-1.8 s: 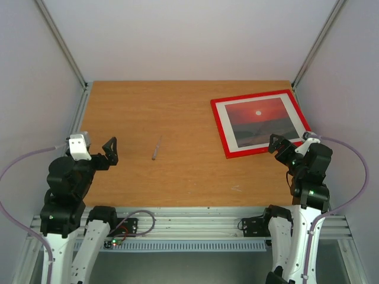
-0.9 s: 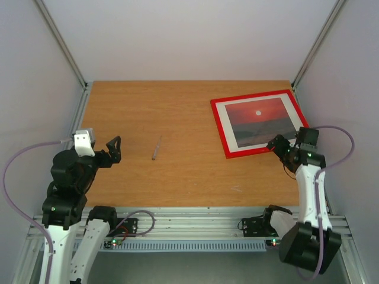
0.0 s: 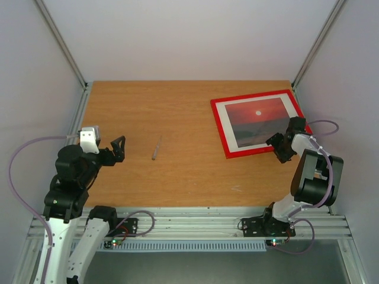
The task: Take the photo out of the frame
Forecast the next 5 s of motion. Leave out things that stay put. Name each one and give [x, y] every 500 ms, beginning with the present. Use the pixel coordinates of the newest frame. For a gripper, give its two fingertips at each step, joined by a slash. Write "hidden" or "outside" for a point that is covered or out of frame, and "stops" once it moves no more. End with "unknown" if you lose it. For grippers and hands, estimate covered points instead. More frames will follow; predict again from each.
red picture frame with sunset photo: [260, 121] [260, 122] [255, 124] [236, 131] [209, 144] [202, 145] [201, 142] [201, 141] [201, 141] [201, 141] [204, 133]
robot's left gripper: [100, 138]/[124, 137] [101, 138]/[125, 137] [102, 138]/[126, 137] [115, 139]/[136, 137] [135, 154]/[153, 150] [145, 165]/[161, 160] [148, 167]/[163, 163] [156, 170]/[169, 169] [162, 169]/[172, 169] [166, 169]/[170, 169] [166, 157]/[170, 157]
robot's right gripper: [266, 146]/[279, 154] [267, 145]/[275, 150] [269, 148]/[274, 151] [259, 152]/[264, 154] [240, 150]/[244, 150] [233, 145]/[237, 144] [231, 136]/[236, 134] [231, 134]/[244, 129] [217, 160]/[235, 148] [211, 164]/[227, 148] [206, 159]/[220, 140]

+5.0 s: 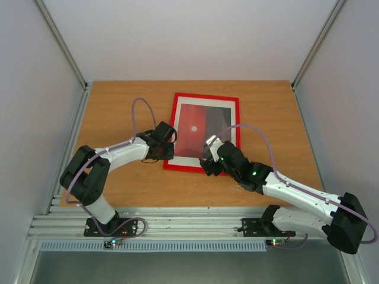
red picture frame with sunset photo: [204, 132] [204, 128] [204, 126] [203, 126] [203, 124] [206, 117] [212, 104] [216, 96] [217, 103] [216, 111] [212, 122]
robot's left gripper: [165, 153]/[169, 154] [165, 144]/[169, 144] [164, 143]/[168, 143] [162, 142]/[166, 142] [151, 129]/[157, 128] [120, 128]/[132, 125] [109, 133]/[124, 130] [108, 137]/[123, 134] [112, 139]/[128, 136] [118, 144]/[133, 141] [123, 148]/[137, 145]
robot's right gripper: [203, 162]/[215, 142] [188, 177]/[188, 159] [189, 168]/[186, 154] [186, 157]/[185, 150] [187, 153]/[186, 148] [187, 133]/[188, 128] [194, 108]/[198, 103] [226, 100]/[232, 98] [232, 120]/[237, 121] [232, 136]/[236, 137] [225, 153]/[232, 158]

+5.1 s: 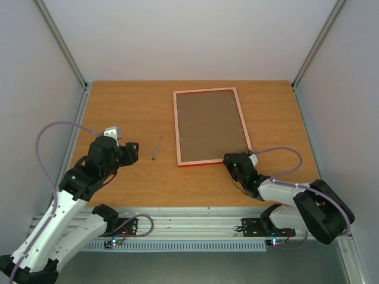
red picture frame with sunset photo: [211, 126] [211, 126] [211, 126] [211, 126] [211, 126] [211, 127] [208, 131] [207, 134] [206, 135] [206, 135] [204, 139]
robot's left gripper: [123, 148]/[137, 145] [126, 148]/[140, 145] [134, 150]/[150, 148] [151, 150]/[166, 148] [165, 150]/[179, 149] [169, 153]/[181, 153] [170, 158]/[180, 158] [165, 170]/[175, 170] [166, 156]/[178, 157] [167, 158]/[176, 159] [166, 164]/[170, 164]
robot's right gripper: [224, 156]/[233, 161] [225, 158]/[238, 164] [234, 142]/[251, 143] [237, 142]/[251, 140] [239, 138]/[251, 136] [240, 143]/[248, 141] [238, 154]/[244, 153] [226, 170]/[233, 167] [239, 151]/[246, 150] [239, 154]/[243, 153] [237, 160]/[240, 159]

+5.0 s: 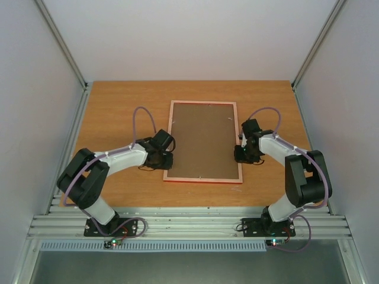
red picture frame with sunset photo: [203, 140] [193, 151] stops
small clear-handled screwdriver: hidden hidden hidden [153, 149] [153, 148] [151, 148] [148, 149] [148, 153] [151, 148] [164, 148] [169, 144]
robot's left gripper: [165, 165]/[169, 165] [156, 179]/[161, 179] [147, 171]/[159, 171] [141, 151]/[152, 149] [144, 149]/[154, 148] [145, 149]/[155, 148] [146, 150]/[151, 150] [147, 156]/[149, 155] [150, 149]/[152, 148] [165, 147]/[166, 146] [170, 145]/[171, 144]
robot's right gripper: [237, 161]/[239, 160] [229, 170]/[232, 169] [227, 168]/[233, 165] [227, 161]/[239, 155] [227, 158]/[240, 151] [227, 157]/[241, 150] [227, 156]/[241, 148] [215, 160]/[228, 150] [197, 162]/[209, 150] [176, 165]/[184, 154] [172, 163]/[179, 153]

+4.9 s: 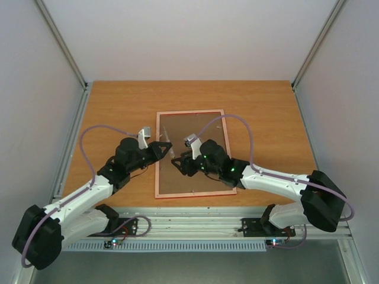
small clear-handled screwdriver: [169, 144] [171, 143] [170, 145] [170, 148] [169, 150] [169, 152] [169, 155] [173, 160] [175, 169] [171, 175] [170, 176]
robot's left gripper: [170, 145]/[171, 144] [173, 146]/[174, 145] [173, 149]/[174, 148] [168, 150]/[170, 148] [169, 153]/[171, 151] [170, 153]/[170, 152] [168, 153]/[169, 151] [150, 158]/[156, 154] [145, 170]/[154, 165] [152, 174]/[157, 171] [155, 174]/[159, 172]
robot's right gripper: [173, 163]/[180, 153] [171, 158]/[175, 152] [173, 155]/[175, 153] [174, 158]/[176, 156] [174, 164]/[176, 161] [173, 164]/[175, 160] [172, 162]/[173, 159] [179, 168]/[180, 166] [177, 175]/[178, 173] [175, 181]/[176, 179] [174, 182]/[175, 180]

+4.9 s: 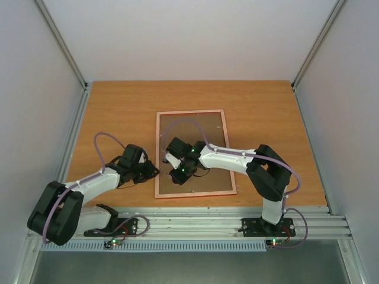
small clear-handled screwdriver: [171, 176] [170, 175] [170, 173] [173, 169] [174, 165] [177, 145] [172, 139] [171, 138] [170, 140] [170, 142] [171, 145]
robot's left gripper: [154, 174]/[158, 172] [156, 173]/[159, 171] [156, 172]/[158, 171] [156, 173]/[158, 172] [152, 174]/[158, 171] [154, 156]/[162, 153] [158, 155]/[161, 154] [157, 157]/[161, 156] [157, 159]/[160, 158] stops
robot's right gripper: [175, 182]/[175, 180] [175, 181]/[176, 179] [175, 180]/[176, 178] [177, 174]/[178, 172] [177, 173]/[178, 171] [178, 150]/[179, 149] [173, 144]/[174, 142] [173, 145]/[174, 143] [172, 147]/[174, 145] [172, 148]/[173, 147] [173, 151]/[174, 149]

